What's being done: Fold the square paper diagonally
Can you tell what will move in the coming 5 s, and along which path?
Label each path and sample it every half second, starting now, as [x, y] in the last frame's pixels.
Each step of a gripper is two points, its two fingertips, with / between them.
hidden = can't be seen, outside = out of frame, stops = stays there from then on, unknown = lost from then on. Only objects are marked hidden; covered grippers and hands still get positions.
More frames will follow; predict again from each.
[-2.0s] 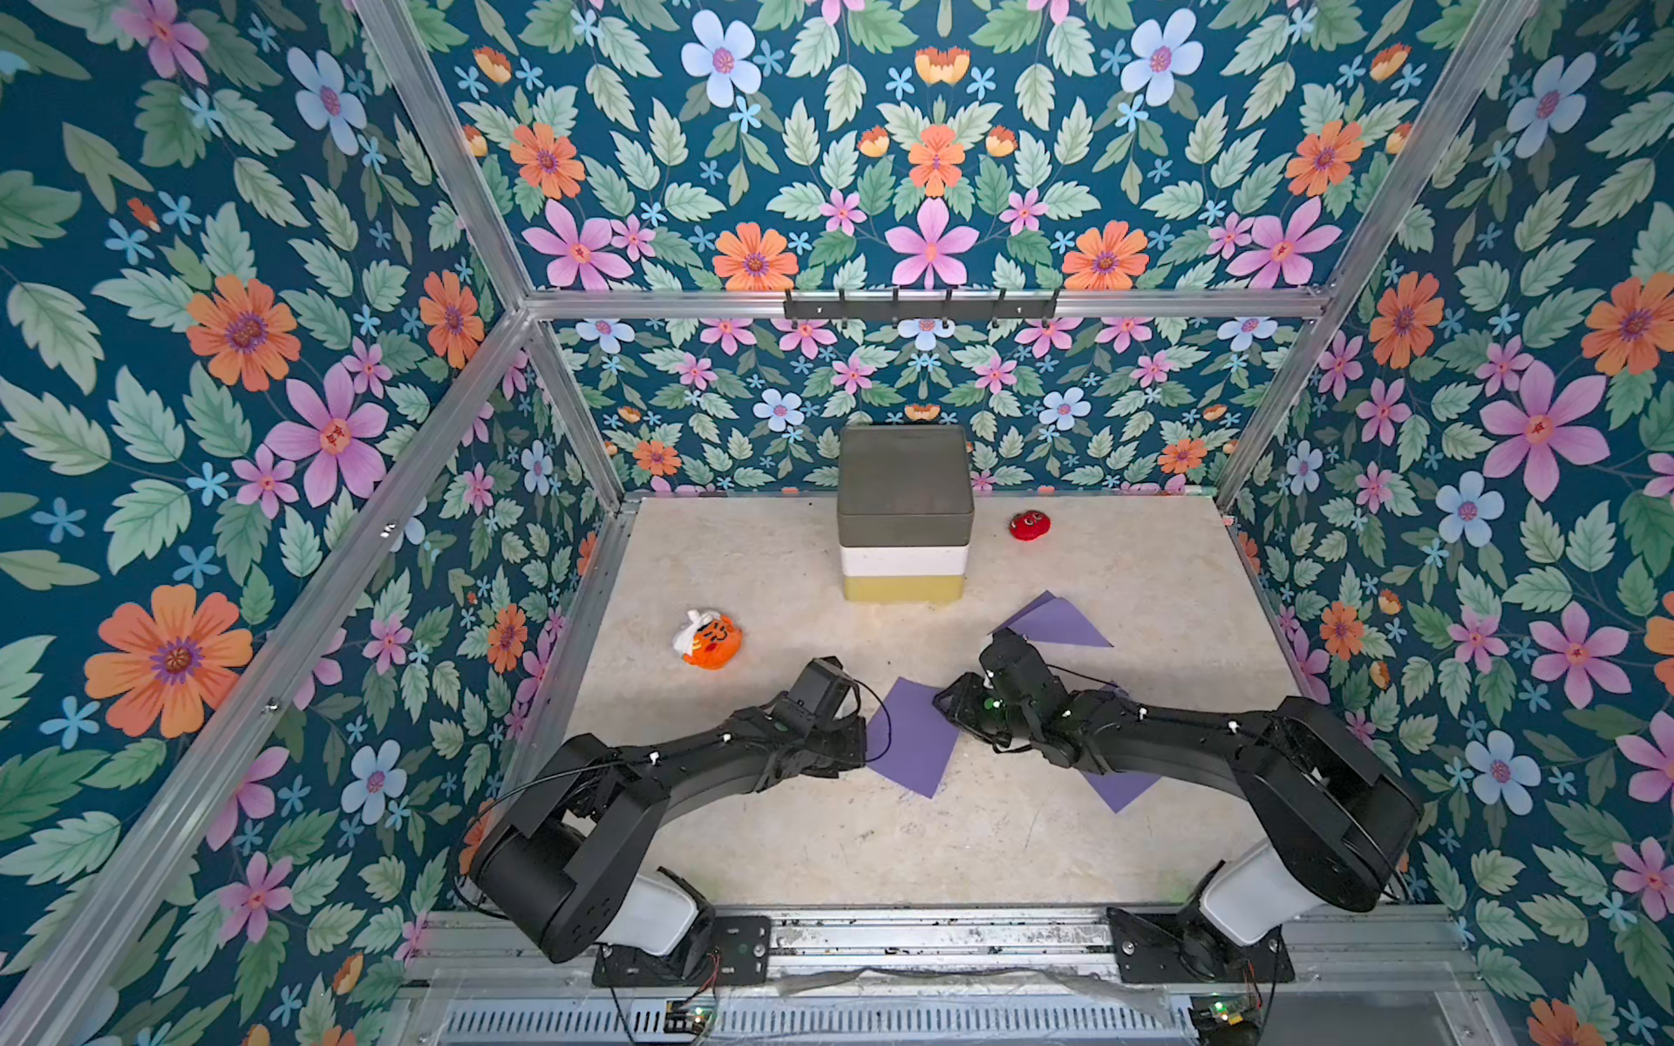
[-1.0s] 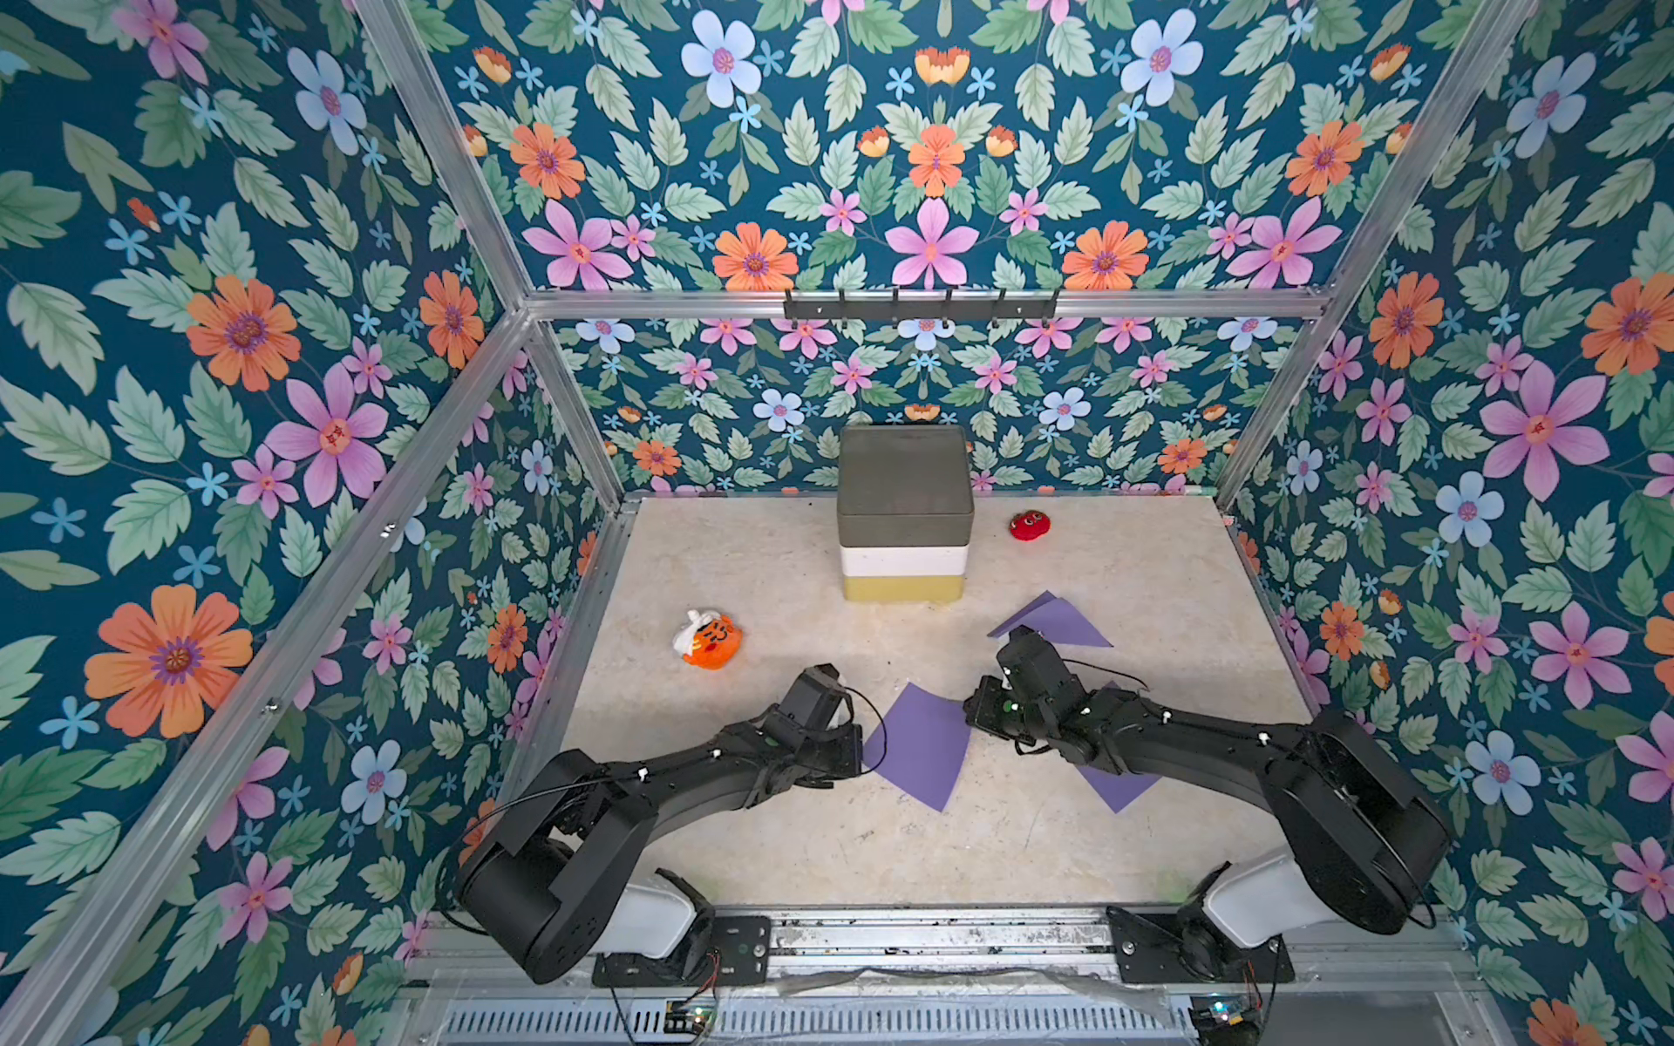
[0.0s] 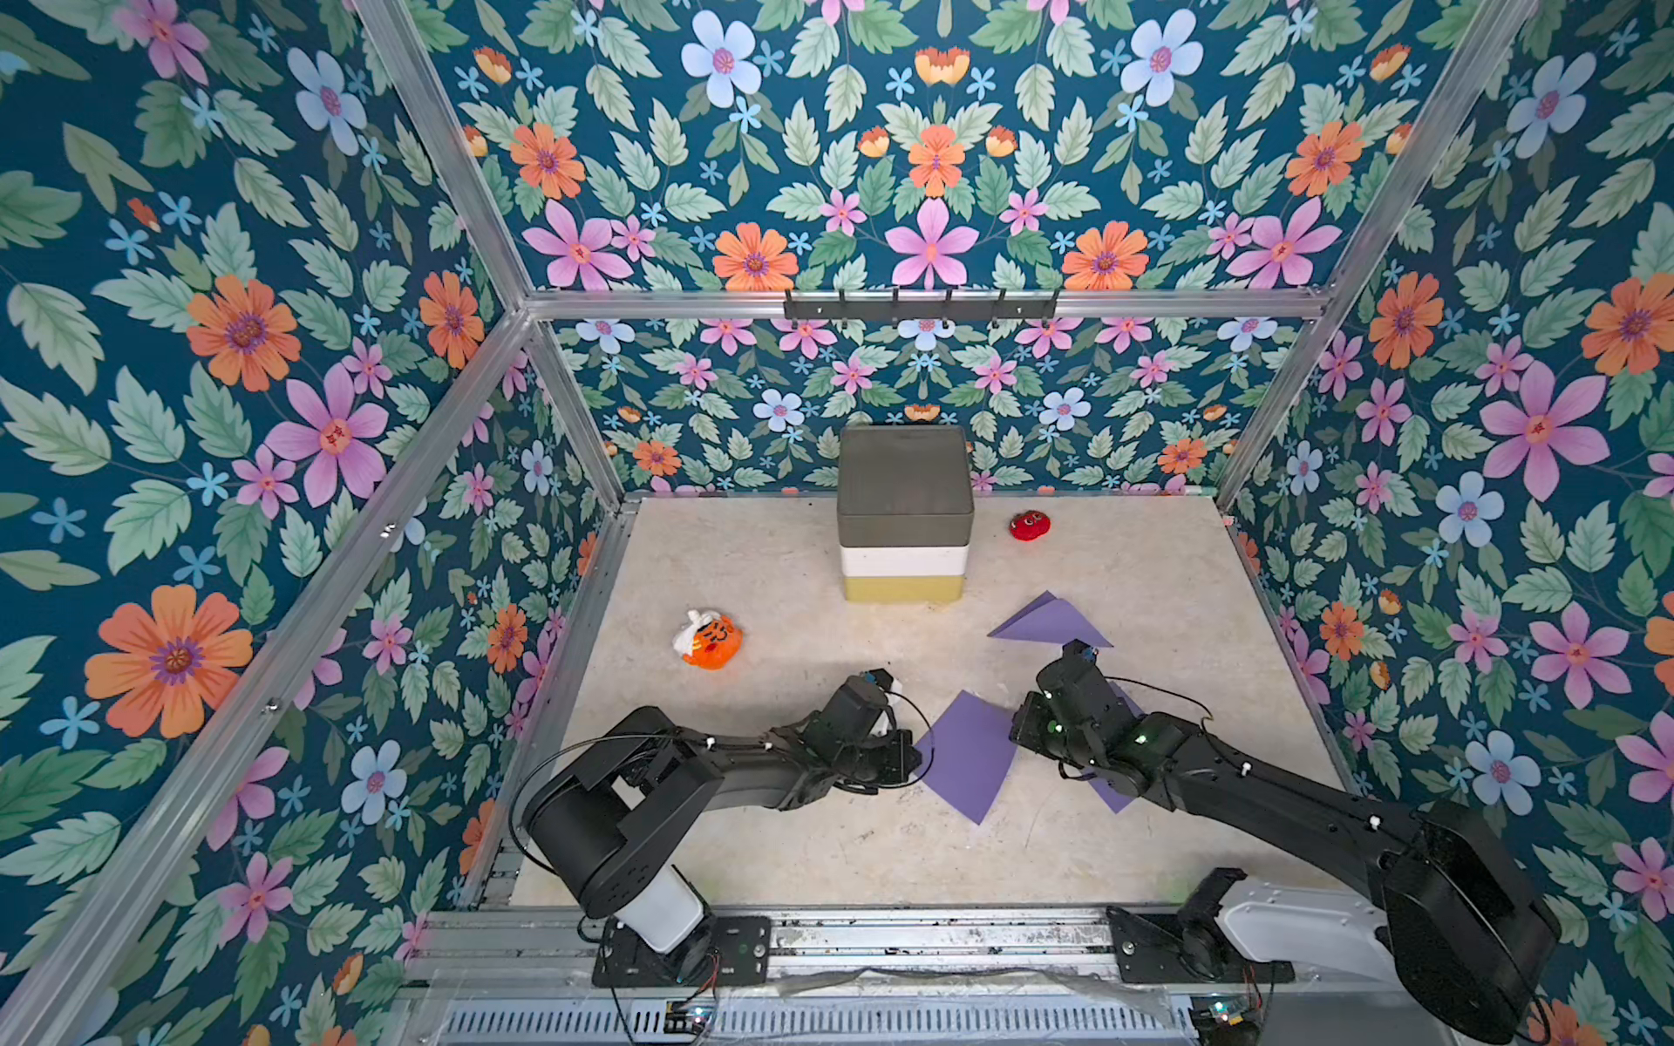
right gripper: [1012, 722]/[1012, 732] [1012, 723]/[1012, 734] [1002, 725]/[1002, 735] [970, 726]/[971, 735] [938, 727]/[940, 735] [925, 728]/[927, 736] stops

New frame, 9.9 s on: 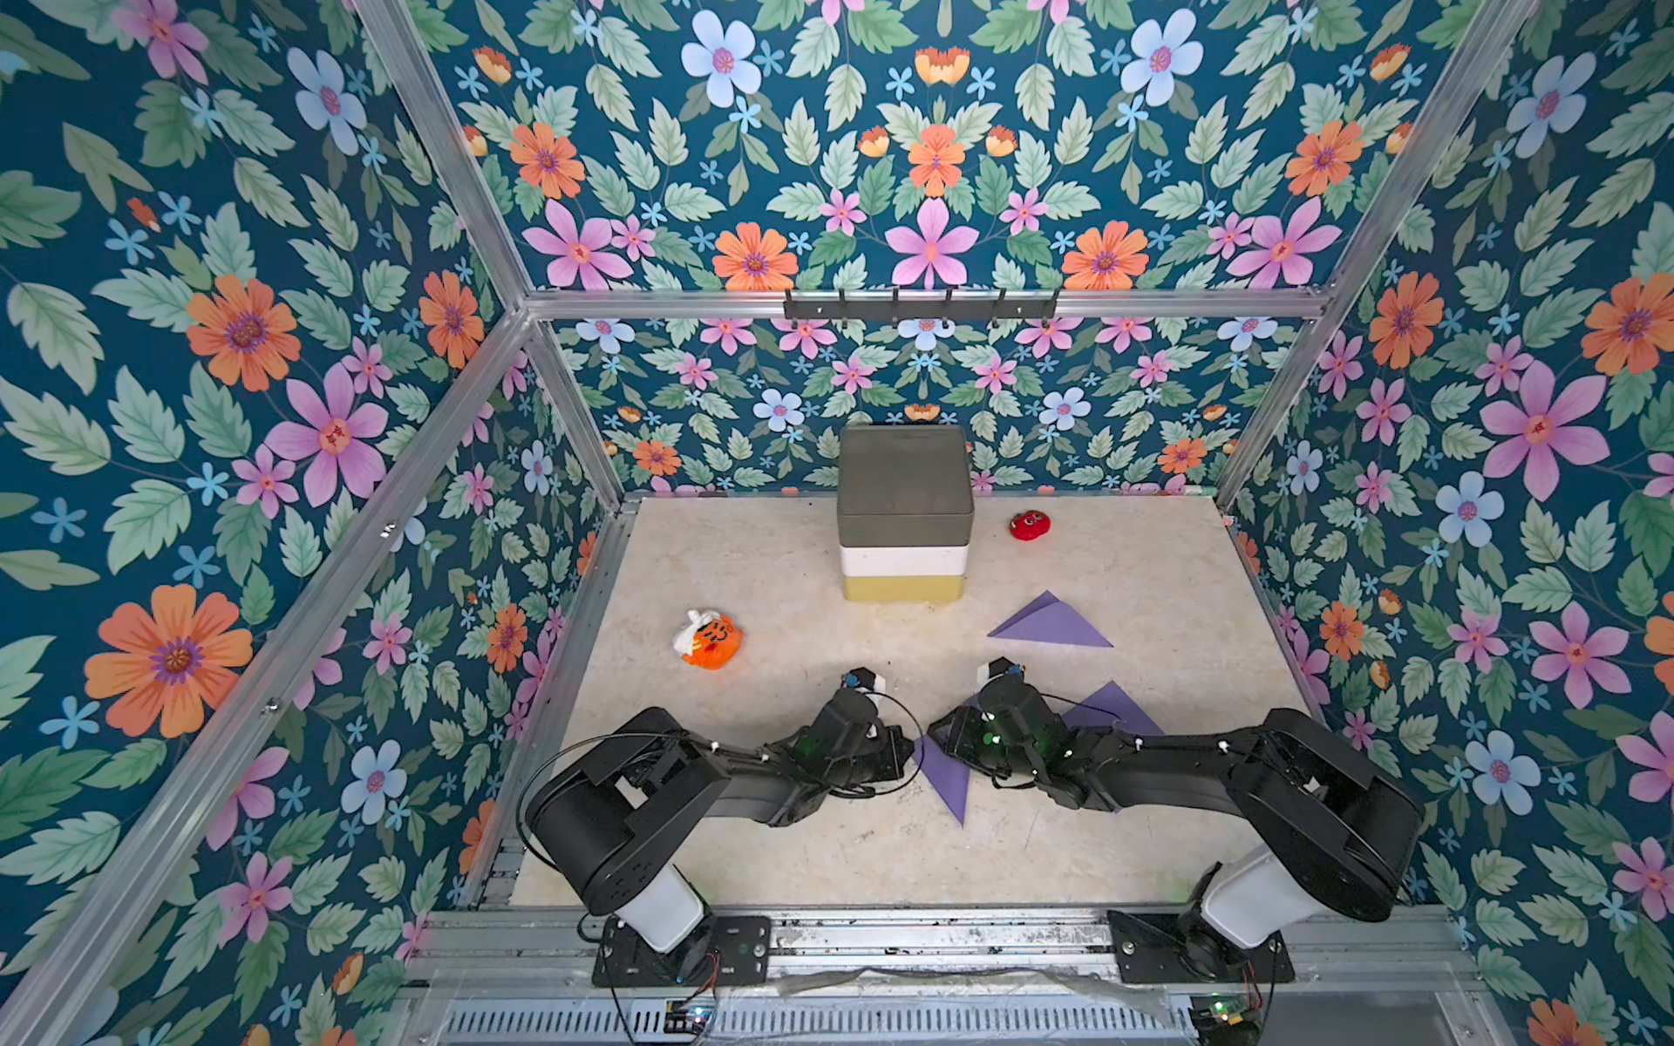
right gripper: [929, 727]/[931, 735] [944, 737]/[947, 745] [957, 743]/[960, 751] [957, 728]/[960, 738] [977, 734]/[979, 744] [991, 737]/[993, 748] [995, 732]/[997, 743] [999, 727]/[1001, 738] [980, 707]/[983, 718] [981, 713]/[983, 723] [993, 705]/[996, 715]

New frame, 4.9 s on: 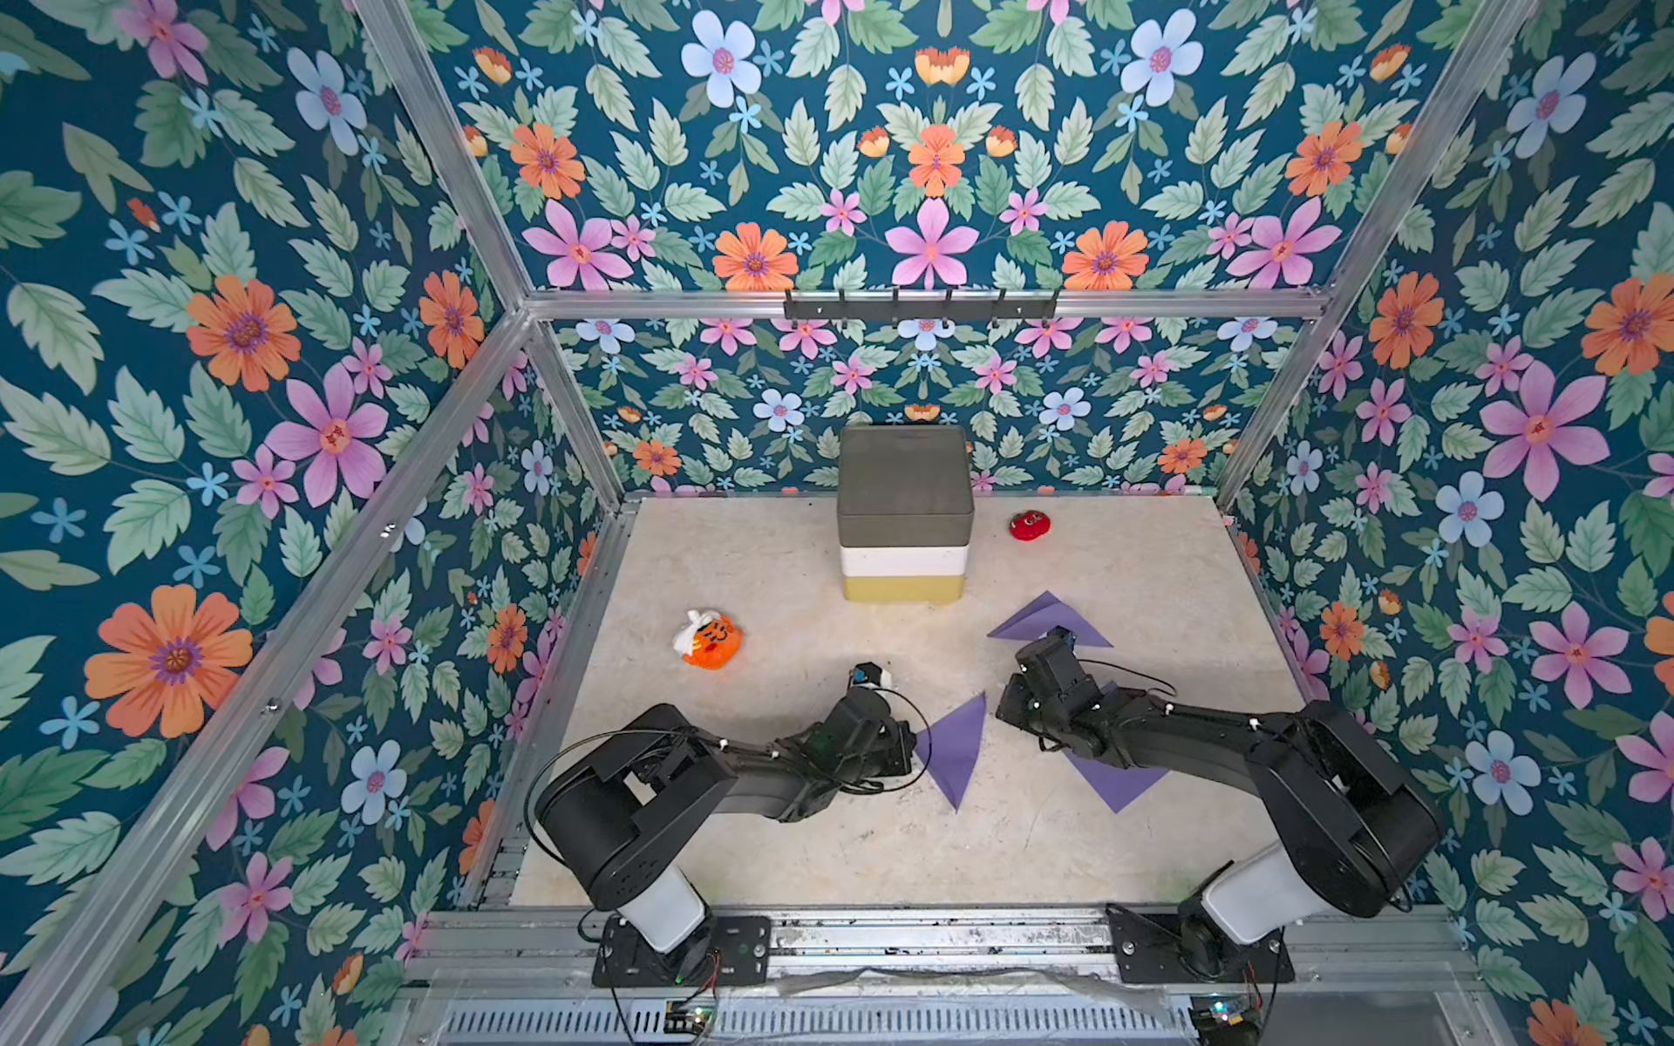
right gripper: [997, 706]/[999, 717] [973, 698]/[976, 709] [986, 703]/[989, 714] [976, 722]/[978, 732] [960, 756]/[963, 766] [991, 766]/[994, 777] [960, 751]/[963, 761] [970, 767]/[972, 777] [968, 777]/[971, 787] stops

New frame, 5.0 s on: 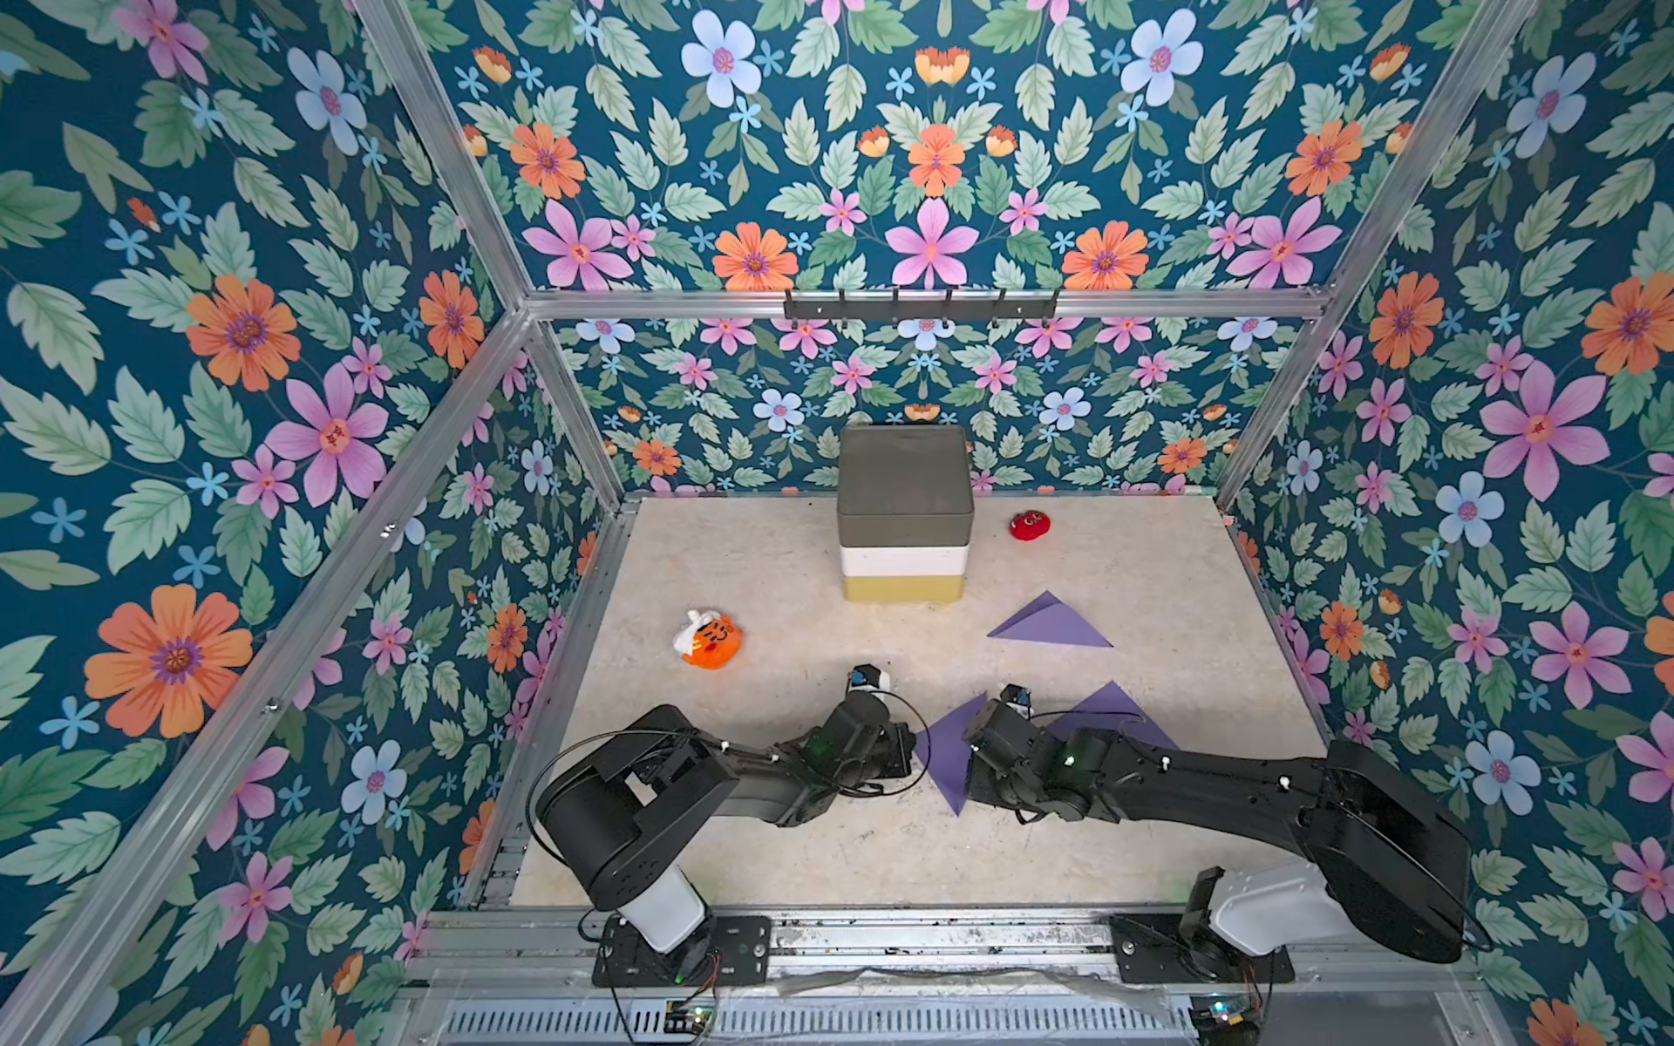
right gripper: [968, 784]/[970, 795] [967, 786]/[969, 796] [965, 787]/[968, 797] [955, 804]/[957, 814] [963, 818]/[965, 829] [960, 812]/[962, 823] [958, 812]/[961, 823] [974, 830]/[977, 840] [985, 794]/[989, 804] [986, 758]/[991, 769] [967, 747]/[970, 757]

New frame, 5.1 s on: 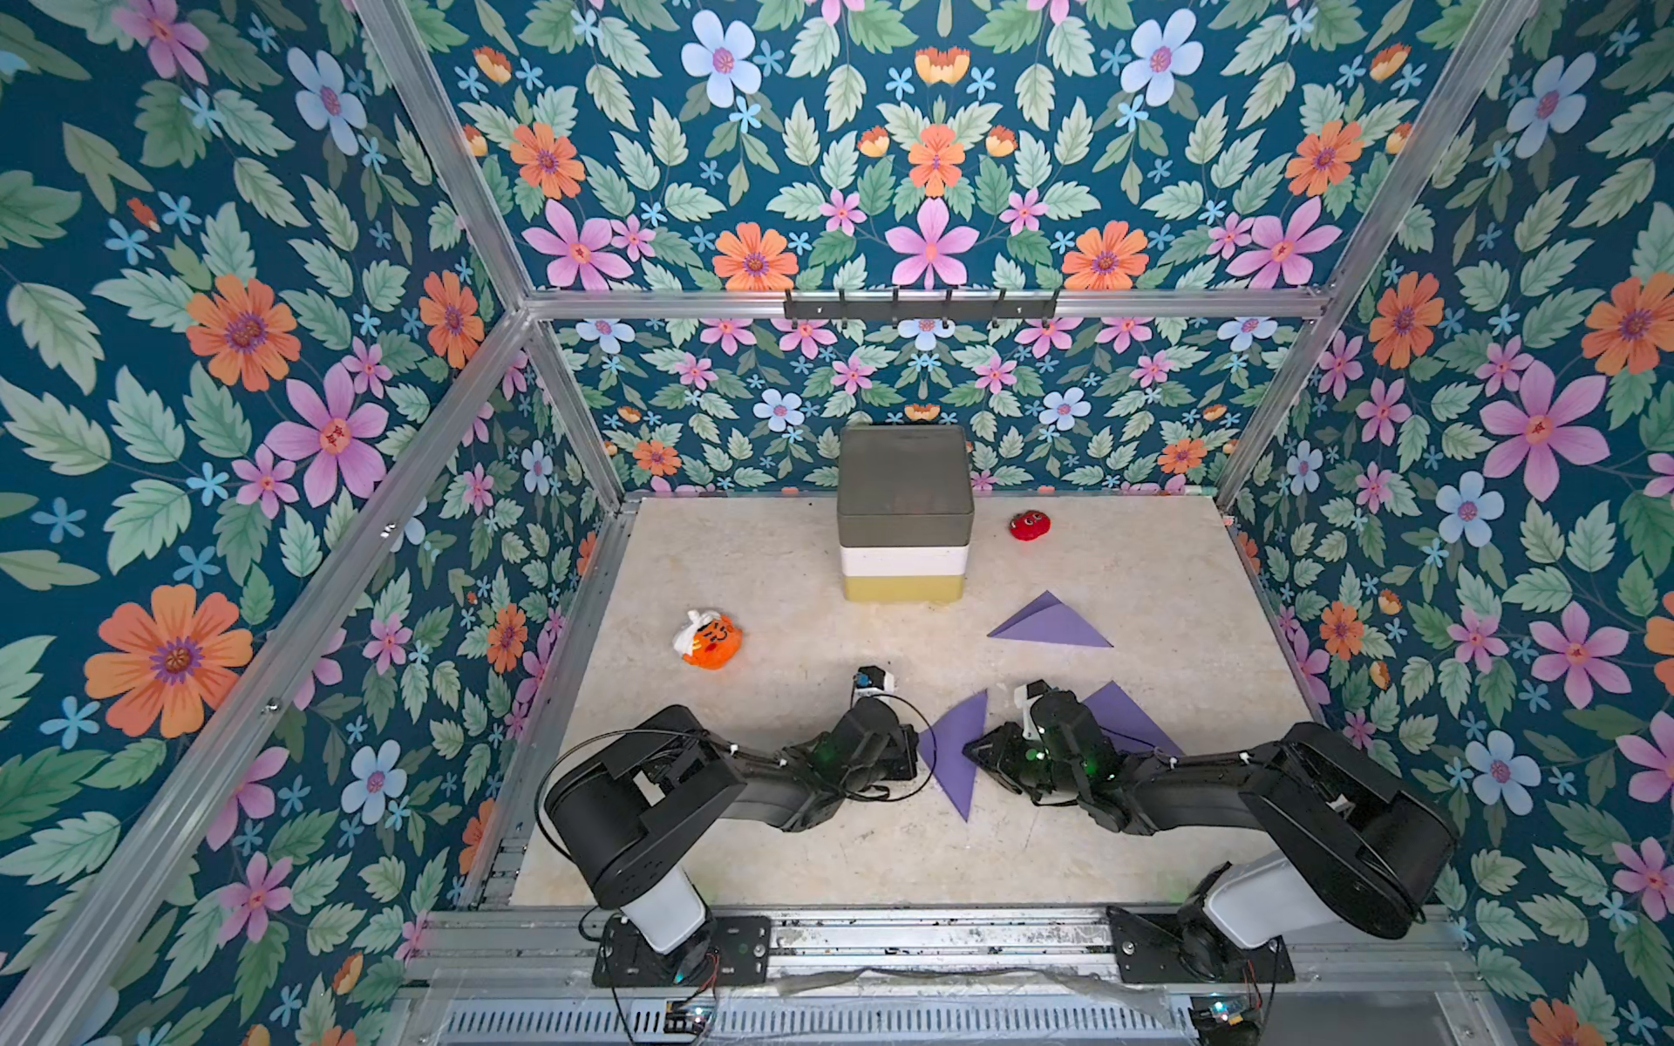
purple paper sheet: [957, 748] [957, 737] [957, 727] [978, 658] [949, 627] [906, 624] stops
left gripper: [921, 737]/[921, 748] [913, 734]/[913, 747] [905, 730]/[905, 745] [864, 718]/[875, 723] [821, 720]/[839, 714] [795, 721]/[810, 713] [788, 713]/[803, 709] [811, 691]/[824, 699] [831, 679]/[841, 689] [866, 654]/[871, 667] [874, 646]/[879, 659]
right gripper: [963, 745]/[965, 756] [963, 734]/[965, 743] [963, 722]/[965, 730] [979, 660]/[986, 660] [951, 630]/[959, 628] [903, 630]/[911, 627] [891, 632]/[898, 627] [875, 645]/[881, 639] [881, 646]/[889, 636] [902, 634]/[910, 621] [910, 643]/[918, 628]

